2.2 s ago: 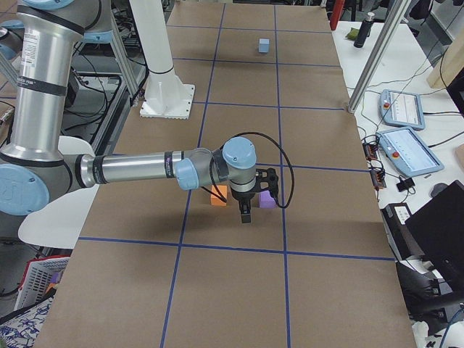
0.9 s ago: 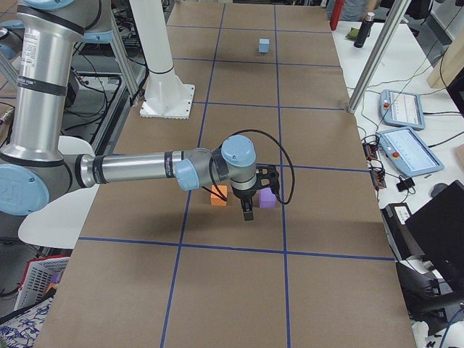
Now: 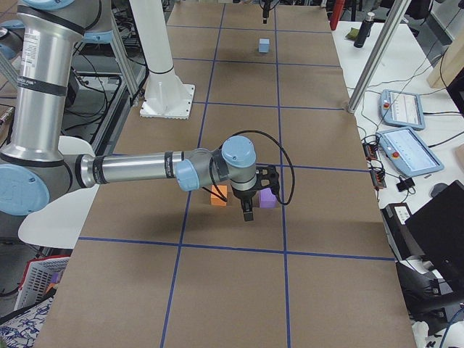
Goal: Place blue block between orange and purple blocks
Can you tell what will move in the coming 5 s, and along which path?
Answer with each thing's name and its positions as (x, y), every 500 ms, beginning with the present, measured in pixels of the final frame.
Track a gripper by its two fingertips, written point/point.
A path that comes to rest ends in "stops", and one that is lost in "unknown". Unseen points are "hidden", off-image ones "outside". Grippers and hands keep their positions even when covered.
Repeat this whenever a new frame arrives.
light blue block: (264, 46) (264, 46) (264, 46) (264, 46) (264, 46) (264, 47) (263, 48) (266, 49) (267, 56) (266, 73) (257, 91)
robot's left gripper: (266, 21)/(264, 26) (266, 33)/(265, 40) (265, 40)/(264, 47) (264, 43)/(263, 50) (264, 43)/(263, 50) (263, 44)/(262, 51) (262, 50)/(259, 57) (262, 53)/(259, 57) (268, 54)/(266, 59) (261, 75)/(260, 80) (251, 96)/(250, 102)

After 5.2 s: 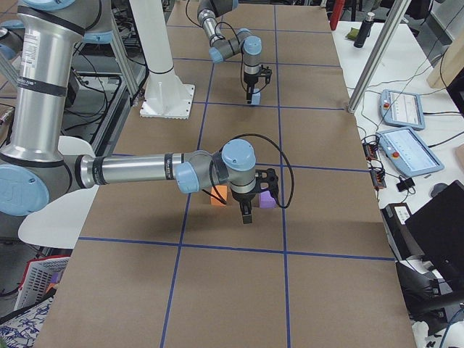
robot's left gripper: (250, 98)/(249, 105) (250, 98)/(248, 107) (258, 78)/(256, 88) (264, 43)/(260, 52) (270, 11)/(265, 18) outside outside stops
robot's right gripper: (245, 196)/(248, 219) (245, 196)/(248, 219) (246, 193)/(249, 216) (250, 170)/(253, 193) (259, 131)/(261, 151) (257, 103)/(257, 120) (249, 87)/(249, 99) (250, 86)/(250, 97) (249, 93)/(249, 103) (248, 99)/(248, 108) (252, 98)/(252, 104)

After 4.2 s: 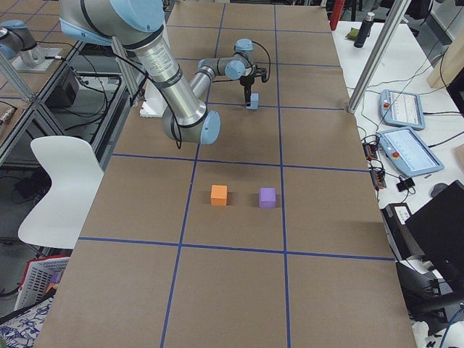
light blue block: (252, 102) (256, 102) (259, 102) (260, 110) (256, 142) (250, 172) (246, 188) (245, 196) stops
robot's right gripper: (248, 96)/(248, 106) (248, 100)/(249, 106) (253, 98)/(253, 105) (256, 106)/(257, 114) (252, 134)/(253, 143) (245, 169)/(244, 180) (241, 188)/(241, 198) (241, 186)/(240, 202) (243, 178)/(242, 197) (244, 189)/(247, 211) (239, 199)/(242, 223)

